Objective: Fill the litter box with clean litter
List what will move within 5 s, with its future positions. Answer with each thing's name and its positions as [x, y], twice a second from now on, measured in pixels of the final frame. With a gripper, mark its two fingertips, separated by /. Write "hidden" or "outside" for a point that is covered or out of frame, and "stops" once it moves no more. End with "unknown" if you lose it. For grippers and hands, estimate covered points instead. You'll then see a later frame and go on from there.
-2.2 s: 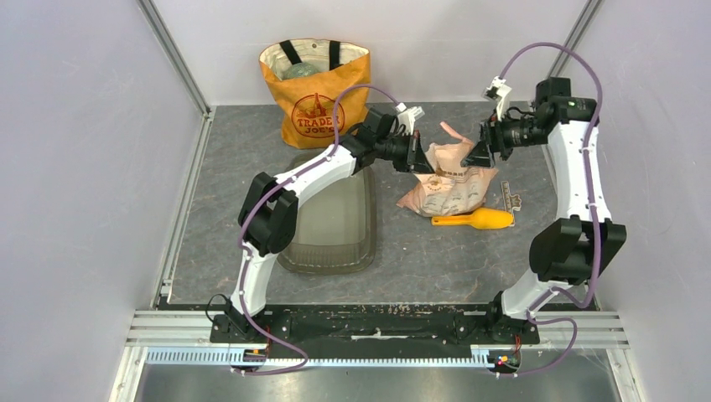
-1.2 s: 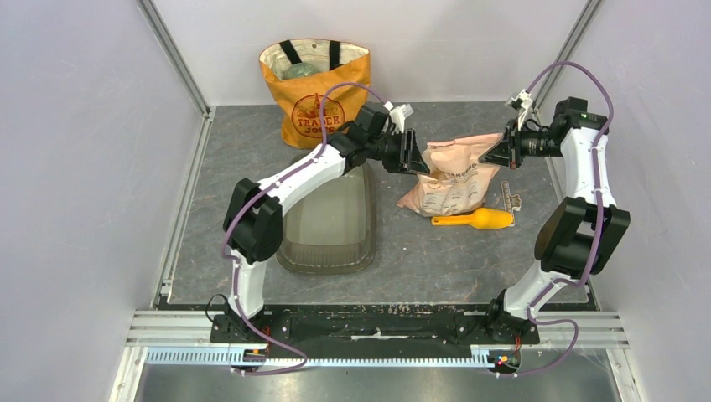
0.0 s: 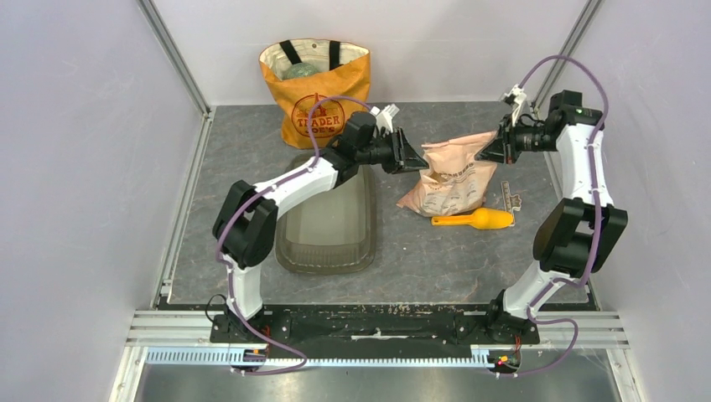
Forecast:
yellow plastic scoop: [478, 219] [478, 219] [478, 219] [478, 219] [481, 220] [484, 222] [487, 222] [487, 216] [473, 214] [461, 211] [450, 188]
robot's left gripper: [424, 167]/[428, 165] [389, 160]/[407, 159] [376, 149]/[394, 155] [378, 150]/[396, 156] [378, 147]/[395, 153] [372, 141]/[390, 146] [369, 139]/[388, 145] [380, 161]/[393, 189] [431, 194]/[433, 227] [435, 197]/[435, 226] [419, 204]/[419, 213]
robot's right gripper: [476, 156]/[477, 155] [501, 159]/[513, 147] [508, 215]/[519, 198] [492, 223]/[500, 200] [486, 228]/[489, 204] [486, 241]/[485, 223] [507, 231]/[509, 214] [504, 226]/[507, 208] [488, 223]/[490, 205] [476, 221]/[477, 202] [461, 223]/[462, 200]

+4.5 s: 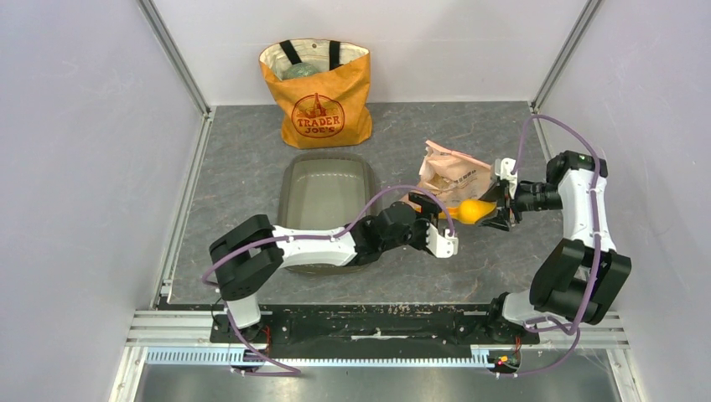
yellow plastic scoop: [461, 211] [450, 188] [441, 171] [434, 193] [427, 204] [422, 191] [419, 178] [414, 175] [409, 174] [403, 170] [400, 170]
robot's left gripper: [435, 197]/[435, 225] [418, 204]/[418, 213] [407, 200]/[406, 208] [399, 236]/[398, 241] [398, 238]/[397, 242] [373, 188]/[380, 198] [355, 171]/[362, 172] [372, 173]/[375, 171] stops
robot's right gripper: [475, 221]/[477, 202] [461, 223]/[462, 199] [460, 205]/[464, 170] [456, 198]/[458, 183] [449, 193]/[450, 185] [448, 183]/[448, 183] [444, 176]/[444, 176] [439, 174]/[439, 174] [433, 174]/[433, 174] [428, 171]/[428, 171] [425, 171]/[427, 170]

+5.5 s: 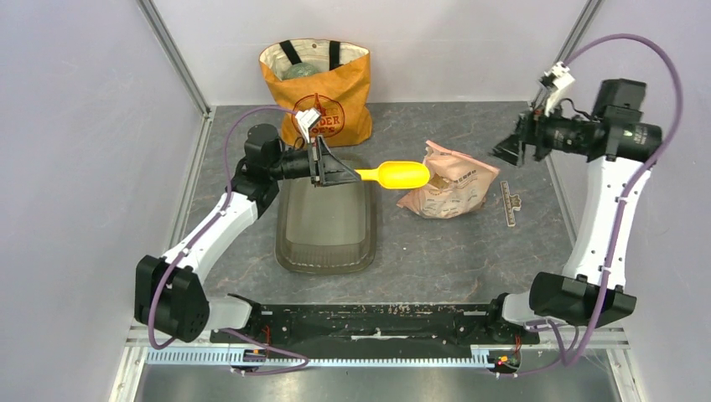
pink litter bag: [451, 182] [449, 184] [447, 186] [446, 188] [444, 191] [442, 193] [434, 192] [432, 197] [433, 204] stops
yellow plastic scoop: [386, 174] [381, 174] [377, 174] [372, 174] [384, 182] [393, 186] [393, 182] [403, 193] [409, 202] stops
robot's left gripper: [359, 177]/[360, 176] [356, 180]/[358, 179] [350, 173]/[353, 172] [349, 172]/[353, 172] [363, 161]/[367, 160] [376, 180]/[380, 181] [378, 175]/[383, 176] [397, 195]/[403, 195] [398, 207]/[403, 207] [396, 207]/[401, 207] [385, 200]/[395, 197]
robot's right gripper: [488, 149]/[507, 137] [495, 184]/[509, 164] [475, 167]/[475, 167] [470, 181]/[470, 181] [469, 186]/[469, 186] [466, 182]/[466, 182] [457, 179]/[457, 179] [454, 180]/[454, 180] [460, 202]/[461, 182] [447, 198]/[447, 198] [446, 195]/[446, 195]

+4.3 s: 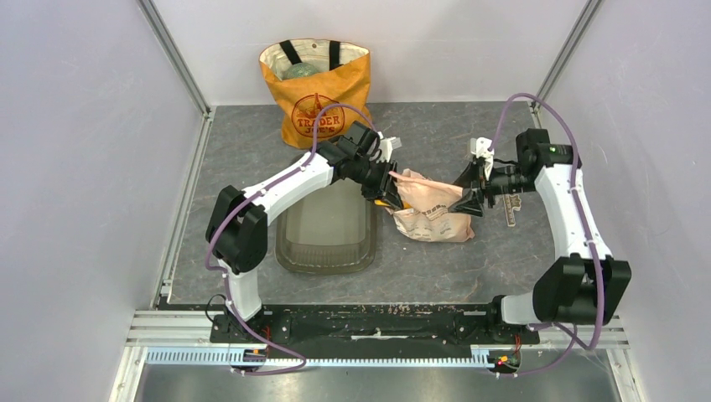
pink litter bag: [432, 208] [432, 207] [432, 206] [432, 205] [432, 205] [432, 204] [434, 204] [436, 202] [434, 199] [432, 196] [430, 193]
yellow plastic scoop: [409, 204] [409, 204] [410, 204] [410, 203] [407, 202] [403, 197] [413, 200] [415, 201] [403, 198] [388, 194] [378, 189]
robot's left gripper: [397, 208]/[402, 208] [383, 201]/[394, 200] [391, 198]/[399, 195] [394, 197]/[403, 194] [394, 196]/[398, 194] [386, 186]/[391, 185] [407, 193]/[412, 194] [407, 199]/[411, 198] [391, 196]/[394, 194] [371, 194]/[373, 191] [355, 189]/[358, 186]
robot's right gripper: [448, 207]/[450, 189] [446, 195]/[446, 195] [447, 195]/[447, 195] [447, 194]/[447, 194] [447, 194]/[447, 194] [448, 194]/[448, 194] [449, 188]/[449, 188] [449, 188]/[449, 188] [450, 182]/[450, 182] [447, 180]/[447, 180] [447, 175]/[447, 175]

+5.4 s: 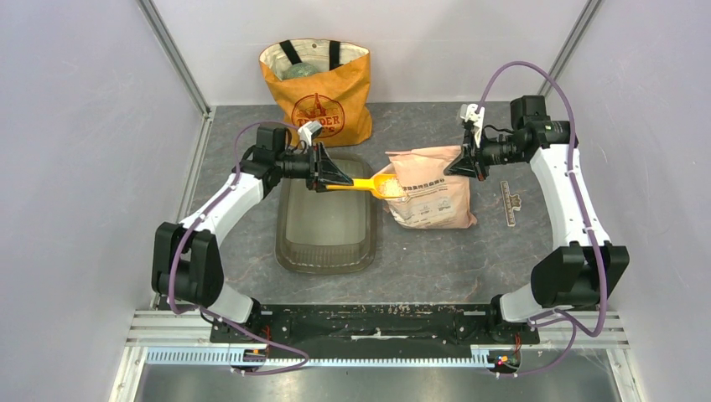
yellow plastic scoop: [371, 187] [360, 178] [350, 178] [334, 180] [320, 180] [325, 173] [330, 166] [343, 168] [362, 177] [382, 185] [388, 191]
robot's left gripper: [350, 186]/[352, 182] [339, 179]/[341, 175] [329, 178]/[330, 175] [312, 182]/[313, 178] [290, 188]/[292, 185] [284, 191]/[290, 189] [295, 175]/[301, 177] [323, 168]/[327, 169] [351, 170]/[355, 170] [375, 182]/[380, 181] [388, 199]/[391, 197]
robot's right gripper: [444, 170]/[444, 170] [436, 168]/[436, 168] [433, 165]/[433, 165] [428, 165]/[428, 165] [427, 165]/[427, 165] [428, 165]/[428, 165] stops

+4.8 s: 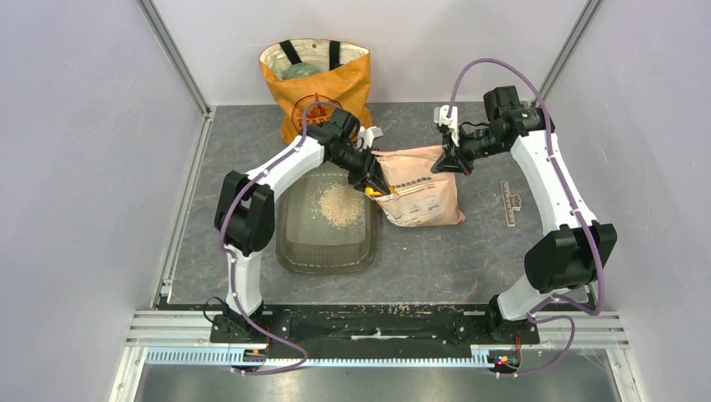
yellow plastic scoop: [391, 192] [383, 188] [374, 184] [363, 183] [351, 184] [334, 185] [320, 187] [310, 188] [326, 185] [347, 182] [356, 175]
robot's left gripper: [385, 197]/[390, 195] [385, 196]/[388, 193] [367, 191]/[369, 188] [347, 190]/[348, 186] [327, 195]/[328, 192] [301, 196]/[302, 192] [289, 205]/[292, 202] [292, 197]/[298, 198] [303, 194]/[308, 196] [323, 189]/[327, 190] [332, 179]/[336, 180]

